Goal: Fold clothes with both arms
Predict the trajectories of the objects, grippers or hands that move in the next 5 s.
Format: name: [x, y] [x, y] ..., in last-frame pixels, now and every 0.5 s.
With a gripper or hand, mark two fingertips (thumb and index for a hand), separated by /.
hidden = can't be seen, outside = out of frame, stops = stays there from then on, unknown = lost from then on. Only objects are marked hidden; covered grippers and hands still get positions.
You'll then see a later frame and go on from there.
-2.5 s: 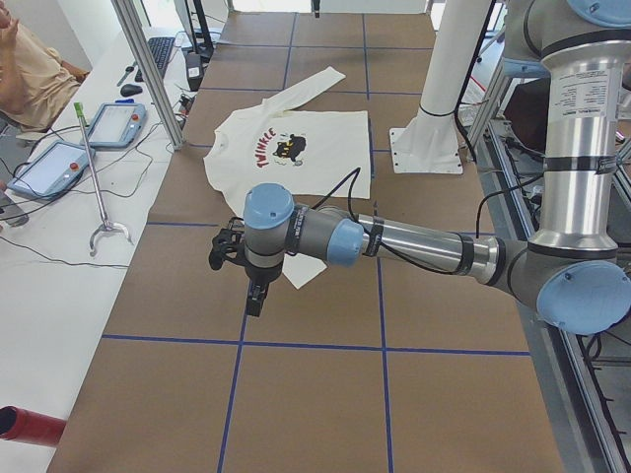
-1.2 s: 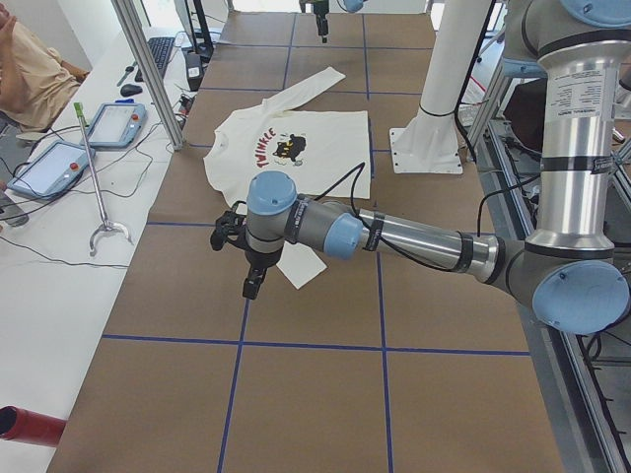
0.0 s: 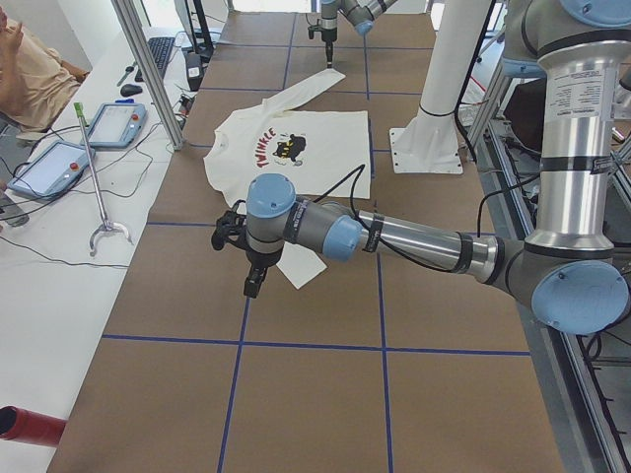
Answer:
person's hand: [17, 30]/[21, 23] [24, 34]/[29, 27] [31, 37]/[37, 31] [39, 40]/[46, 34] [50, 37]/[56, 33] [60, 35]/[66, 32] [68, 33]/[74, 32] outside outside outside outside
robot's left gripper: [254, 292]/[268, 262] [254, 292]/[267, 261] [253, 292]/[267, 261] [252, 290]/[266, 259] [250, 289]/[265, 259] [249, 288]/[264, 258] [249, 287]/[264, 257] [250, 283]/[265, 254] [272, 269]/[278, 239] [291, 281]/[291, 254] [295, 289]/[296, 266]
robot's right gripper: [329, 69]/[329, 62] [330, 70]/[330, 66] [331, 70]/[331, 70] [314, 77]/[314, 77] [293, 106]/[293, 105] [280, 142]/[280, 141] [276, 153]/[276, 152] [274, 163]/[275, 163] [276, 163]/[281, 158] [286, 126]/[294, 121] [292, 97]/[299, 94]

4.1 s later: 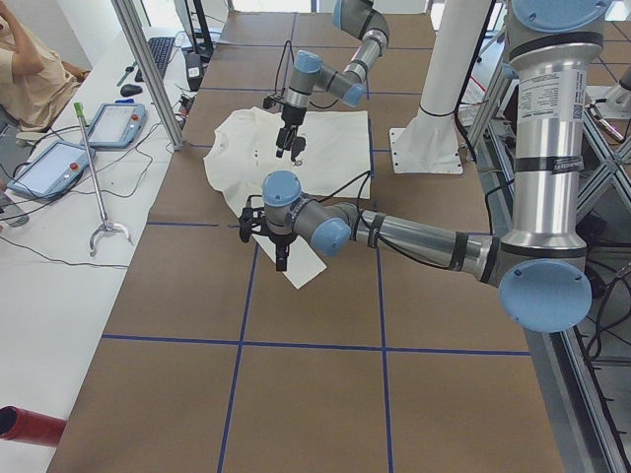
cream long-sleeve shirt: [284, 165] [284, 165] [284, 165] [284, 164] [284, 163] [284, 162] [284, 157] [285, 153] stops
person's hand: outside outside outside outside outside outside outside outside [12, 14]/[5, 6] [12, 21]/[4, 16] [12, 25]/[3, 23]
robot's left gripper: [280, 266]/[283, 238] [292, 286]/[292, 260] [296, 290]/[297, 268] [298, 291]/[300, 273] [299, 276]/[300, 274] [296, 225]/[296, 224] [277, 150]/[277, 149] [276, 103]/[276, 102] [295, 98]/[294, 96] [289, 116]/[287, 99] [275, 148]/[276, 126]
robot's right gripper: [278, 159]/[285, 152] [288, 116]/[295, 112] [293, 97]/[299, 93] [293, 96]/[299, 92] [293, 96]/[300, 92] [294, 90]/[300, 86] [291, 69]/[295, 64] [295, 56]/[296, 51] [297, 54]/[298, 49] [301, 68]/[303, 63] [334, 103]/[338, 97]

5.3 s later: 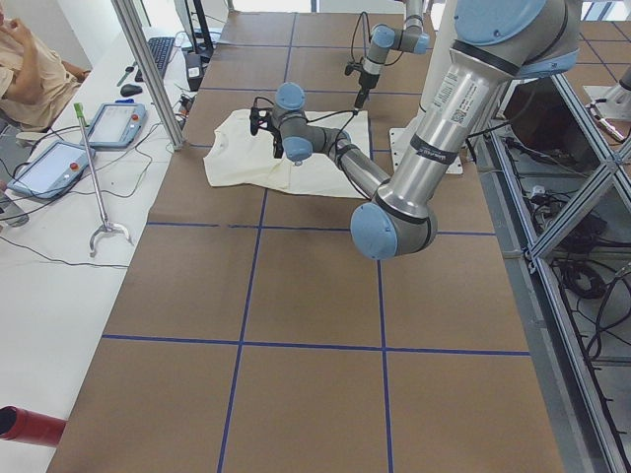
cream long-sleeve shirt: [288, 152] [288, 152] [288, 152] [288, 152] [288, 152] [288, 152] [288, 152] [288, 152] [288, 152] [295, 148] [301, 145]
person's hand: [12, 26]/[3, 23] [12, 26]/[3, 23] [12, 26]/[3, 23] [12, 26]/[3, 23] [11, 23]/[3, 19] [11, 20]/[3, 15] stops
robot's left gripper: [275, 155]/[275, 132] [276, 157]/[276, 135] [276, 157]/[276, 135] [277, 156]/[276, 134] [304, 166]/[301, 144] [348, 191]/[341, 173] [367, 194]/[359, 178] [371, 198]/[363, 184] [370, 201]/[364, 189] [367, 193]/[367, 192] [380, 175]/[380, 174]
robot's right gripper: [353, 115]/[358, 108] [364, 119]/[368, 112] [366, 117]/[370, 111] [367, 114]/[368, 113] [368, 111]/[368, 111] [369, 111]/[369, 111] [369, 110]/[369, 110] [369, 110]/[369, 110] [369, 110]/[369, 110] [369, 110]/[369, 110] [376, 99]/[376, 99]

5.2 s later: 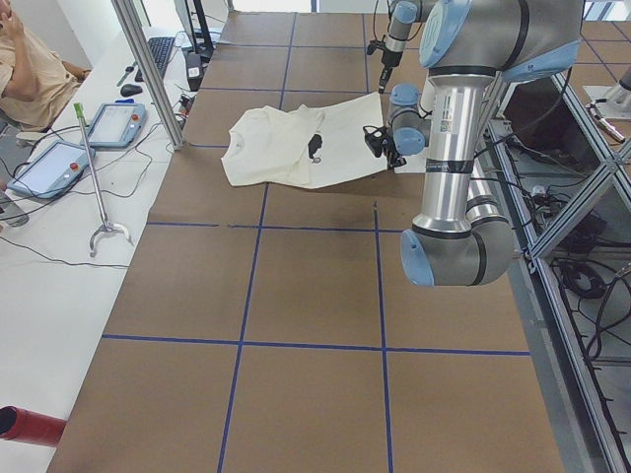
cream long-sleeve shirt: [304, 144] [298, 146] [288, 146] [280, 146] [274, 147] [272, 147] stops
person's hand: [10, 19]/[3, 12] [12, 20]/[6, 13] [13, 20]/[8, 14] [16, 21]/[10, 15] [17, 23]/[12, 17] [16, 23]/[10, 17] [14, 23]/[8, 17] [32, 28]/[33, 23] [41, 31]/[47, 26] stops
robot's left gripper: [388, 169]/[388, 169] [369, 160]/[369, 160] [327, 161]/[327, 161] [288, 164]/[288, 163] [264, 173]/[263, 173] [248, 179]/[248, 179] [243, 180]/[243, 180] [242, 183]/[242, 182] [240, 186]/[238, 178] [243, 178]/[241, 165] [245, 177]/[243, 163]
robot's right gripper: [380, 94]/[380, 94] [359, 94]/[359, 94] [312, 95]/[312, 95] [280, 92]/[280, 92] [266, 94]/[266, 94] [259, 99]/[259, 99] [258, 101]/[258, 101] [258, 102]/[258, 102] [255, 103]/[257, 100] [285, 104]/[290, 98] [298, 107]/[305, 101]

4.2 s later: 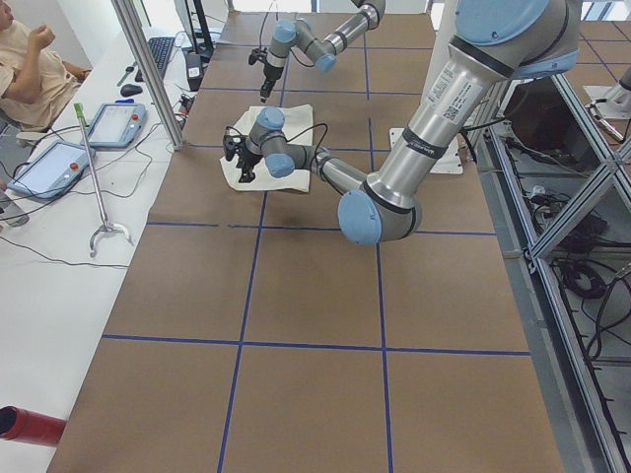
cream long-sleeve shirt: [268, 148] [268, 148] [268, 148] [268, 148] [285, 142] [302, 135] [318, 132] [334, 129] stops
person's hand: [41, 31]/[46, 26] [42, 30]/[47, 25] [43, 29]/[48, 25] [44, 29]/[48, 25] [32, 26]/[32, 21] [19, 23]/[16, 17] [24, 24]/[23, 17] [32, 25]/[37, 18] [31, 25]/[35, 16] [27, 24]/[31, 15] [24, 22]/[26, 14]
robot's left gripper: [241, 181]/[239, 167] [245, 178]/[243, 164] [245, 177]/[243, 163] [242, 177]/[241, 164] [242, 177]/[241, 163] [242, 173]/[241, 159] [252, 157]/[252, 142] [291, 156]/[285, 137] [326, 161]/[316, 145] [332, 170]/[323, 156] [331, 174]/[323, 163]
robot's right gripper: [266, 102]/[270, 97] [294, 107]/[301, 101] [299, 107]/[306, 103] [304, 110]/[310, 106] [308, 109]/[309, 109] [345, 101]/[345, 101] [397, 96]/[398, 95] [392, 101]/[393, 96] [347, 94]/[352, 90] [326, 93]/[332, 89] [324, 94]/[330, 89]

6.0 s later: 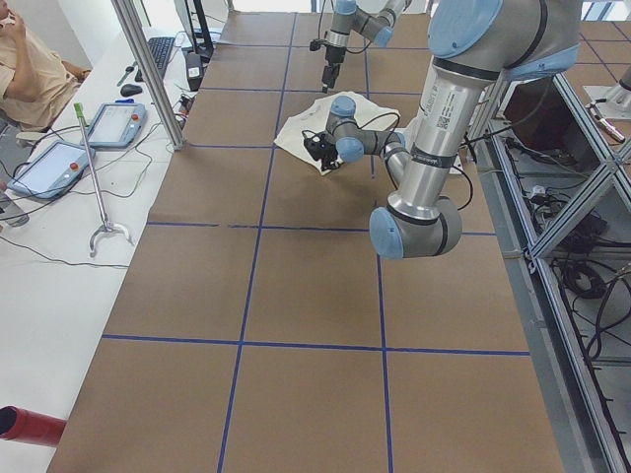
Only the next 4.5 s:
cream long-sleeve shirt: [334, 129] [312, 141] [291, 152] [290, 154] stops
person's hand: [12, 20]/[7, 13] [9, 21]/[4, 15] [8, 23]/[4, 18] [24, 25]/[24, 20] [40, 27]/[44, 23] [48, 29]/[54, 25] [51, 31]/[57, 27] [53, 31]/[60, 27] [50, 24]/[56, 18] [48, 18]/[53, 11]
robot's left gripper: [312, 167]/[312, 166] [259, 164]/[259, 163] [227, 161]/[227, 160] [245, 154]/[242, 142] [249, 156]/[246, 143] [250, 158]/[247, 145] [251, 160]/[248, 147] [251, 162]/[248, 149] [251, 164]/[248, 151] [263, 162]/[259, 149]
robot's right gripper: [324, 93]/[330, 88] [323, 91]/[329, 87] [321, 96]/[328, 92] [327, 117]/[335, 112] [335, 130]/[342, 124] [337, 132]/[343, 127] [337, 133]/[343, 128] [336, 133]/[342, 129] [338, 132]/[339, 132] [338, 128]/[339, 128]

